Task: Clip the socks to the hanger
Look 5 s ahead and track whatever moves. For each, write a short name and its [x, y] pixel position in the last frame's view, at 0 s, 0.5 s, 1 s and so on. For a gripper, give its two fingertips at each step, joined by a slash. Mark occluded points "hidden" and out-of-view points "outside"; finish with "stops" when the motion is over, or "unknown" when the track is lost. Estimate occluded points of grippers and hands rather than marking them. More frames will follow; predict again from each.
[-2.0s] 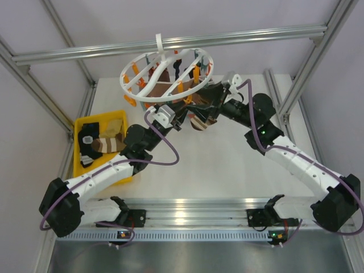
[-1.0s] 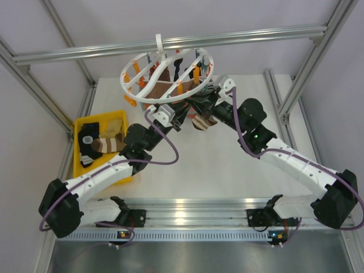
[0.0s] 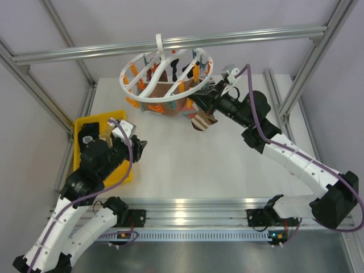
brown striped sock: hidden [109, 144] [109, 144] [109, 144] [110, 142] [102, 128] [100, 128] [103, 123] [107, 139] [108, 158] [108, 158]
orange clip: [189, 101] [189, 101] [189, 102] [190, 101] [192, 102] [193, 103] [195, 103] stops
robot's left gripper: [137, 136]/[146, 141] [117, 140]/[127, 139] [95, 152]/[105, 149] [94, 146]/[103, 143] [99, 138]/[99, 138] [88, 112]/[88, 112] [88, 115]/[88, 115] [89, 112]/[90, 112] [93, 112]/[93, 112] [102, 161]/[107, 168] [100, 147]/[111, 149]

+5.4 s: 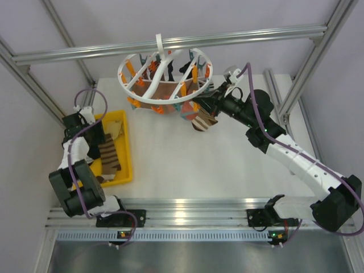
brown striped sock: [109, 158] [109, 158] [107, 156] [109, 151] [133, 141] [168, 144] [183, 136] [185, 133] [188, 134] [190, 133] [190, 131]
robot's left gripper: [95, 139]/[106, 137] [96, 139]/[106, 137] [103, 139]/[103, 139] [97, 123]/[97, 123] [127, 127]/[127, 127] [168, 126]/[168, 126] [185, 120]/[185, 120] [186, 112]/[186, 112] [188, 111]/[188, 111] stops

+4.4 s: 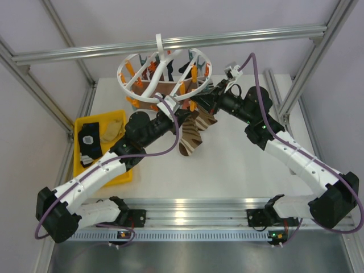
robot's left gripper: [189, 110]/[189, 110] [189, 109]/[189, 109] [188, 108]/[188, 108] [179, 104]/[179, 104] [182, 108]/[182, 108] [183, 112]/[183, 112] [182, 106]/[182, 106] [183, 105]/[183, 105] [185, 104]/[185, 104] stops

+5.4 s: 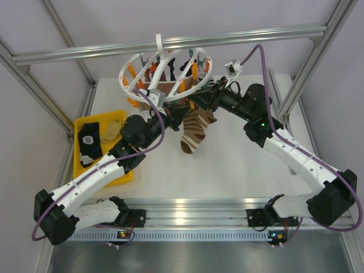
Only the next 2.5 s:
brown striped sock: [192, 130] [196, 129] [208, 109] [203, 110] [207, 104] [205, 107]
orange clip: [192, 102] [195, 97] [204, 87] [206, 86] stops
robot's left gripper: [188, 105]/[188, 105] [189, 105]/[190, 105] [179, 115]/[185, 121] [171, 120]/[181, 132] [156, 116]/[174, 131] [124, 141]/[144, 150]
robot's right gripper: [189, 95]/[192, 93] [187, 97]/[193, 93] [197, 91]/[204, 88] [200, 97]/[211, 91] [211, 112]/[226, 102] [231, 130]/[248, 119]

